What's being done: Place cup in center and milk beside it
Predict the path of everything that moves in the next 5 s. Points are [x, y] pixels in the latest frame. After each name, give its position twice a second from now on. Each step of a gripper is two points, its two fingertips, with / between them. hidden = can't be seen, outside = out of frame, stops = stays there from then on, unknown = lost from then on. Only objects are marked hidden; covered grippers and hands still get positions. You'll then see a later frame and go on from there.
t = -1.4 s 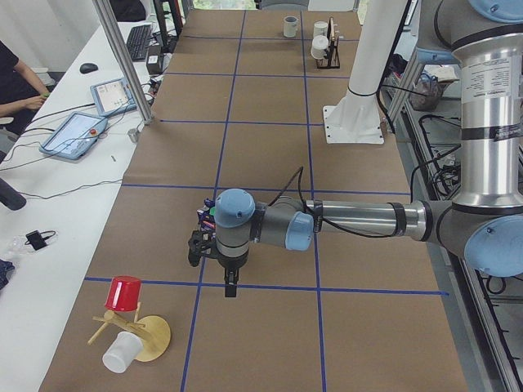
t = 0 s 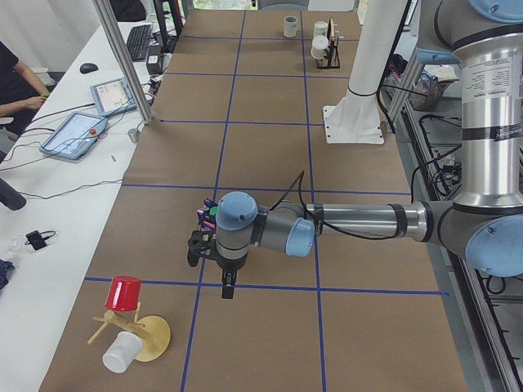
white mug: [291, 27] [291, 27] [291, 27] [291, 27] [291, 27] [290, 27] [288, 27] [283, 27] [253, 21] [232, 29] [226, 65]
robot's left gripper: [227, 294]/[230, 264] [232, 290]/[235, 261] [233, 289]/[236, 260] [233, 289]/[236, 259] [233, 289]/[236, 259] [233, 290]/[236, 260] [233, 289]/[236, 259] [233, 287]/[237, 258] stops
robot's right gripper: [252, 11]/[254, 4] [260, 13]/[260, 6] [278, 18]/[275, 12] [284, 21]/[281, 15] [286, 23]/[283, 17] [286, 26]/[283, 20] [287, 28]/[285, 25] [280, 27]/[280, 26] [252, 17]/[252, 17] [228, 21]/[228, 21] [225, 59]/[225, 59]

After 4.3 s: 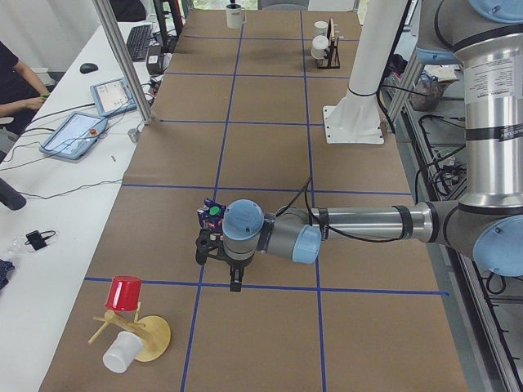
white mug: [235, 16] [228, 52] [226, 76] [228, 89] [229, 103] [230, 108] stops
robot's left gripper: [235, 284]/[238, 254] [234, 284]/[237, 255] [234, 286]/[237, 256] [236, 289]/[239, 259] [236, 292]/[239, 262] [231, 278]/[235, 248] [216, 220]/[227, 196] [209, 201]/[224, 182] [207, 210]/[224, 193] [207, 221]/[223, 202] [206, 221]/[222, 203]
robot's right gripper: [234, 13]/[234, 13] [225, 45]/[225, 44] [225, 78]/[225, 78] [230, 94]/[230, 93] [229, 100]/[229, 99] [223, 94]/[225, 87] [221, 69]/[224, 64] [221, 55]/[224, 50] stops

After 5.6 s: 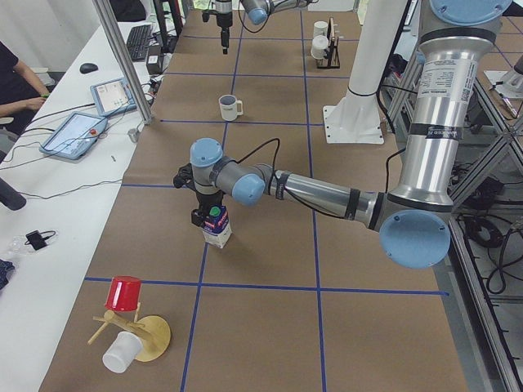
blue and white milk carton: [215, 225] [215, 225] [214, 217] [211, 185] [208, 154] [214, 134] [220, 114] [222, 113] stops
robot's left gripper: [203, 224]/[218, 206] [206, 225]/[221, 207] [209, 222]/[218, 211] [208, 192]/[216, 183] [204, 148]/[209, 139] [216, 114]/[219, 107] [219, 108]/[221, 101] [223, 106]/[224, 99] [222, 107]/[224, 97] [215, 104]/[219, 88] [208, 116]/[211, 98]
robot's right gripper: [224, 56]/[226, 51] [224, 56]/[226, 50] [224, 55]/[226, 50] [225, 55]/[226, 49] [225, 54]/[227, 48] [226, 53]/[228, 48] [227, 53]/[228, 48] [227, 54]/[229, 48] [228, 55]/[229, 49] [226, 54]/[228, 48] [226, 46]/[227, 40]

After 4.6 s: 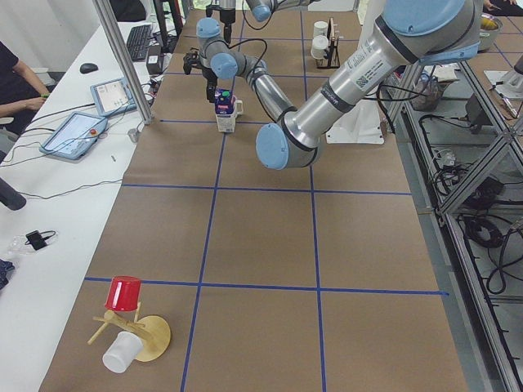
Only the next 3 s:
robot's left gripper: [213, 103]/[215, 87] [206, 124]/[209, 105] [193, 188]/[198, 165] [212, 249]/[216, 222] [227, 289]/[228, 260] [226, 279]/[226, 250] [226, 278]/[226, 248]
robot's right gripper: [226, 53]/[227, 47] [225, 43]/[226, 37] [224, 27]/[228, 21] [236, 15]/[237, 8] [250, 12]/[250, 5] [254, 11]/[254, 5] [256, 11]/[257, 5]

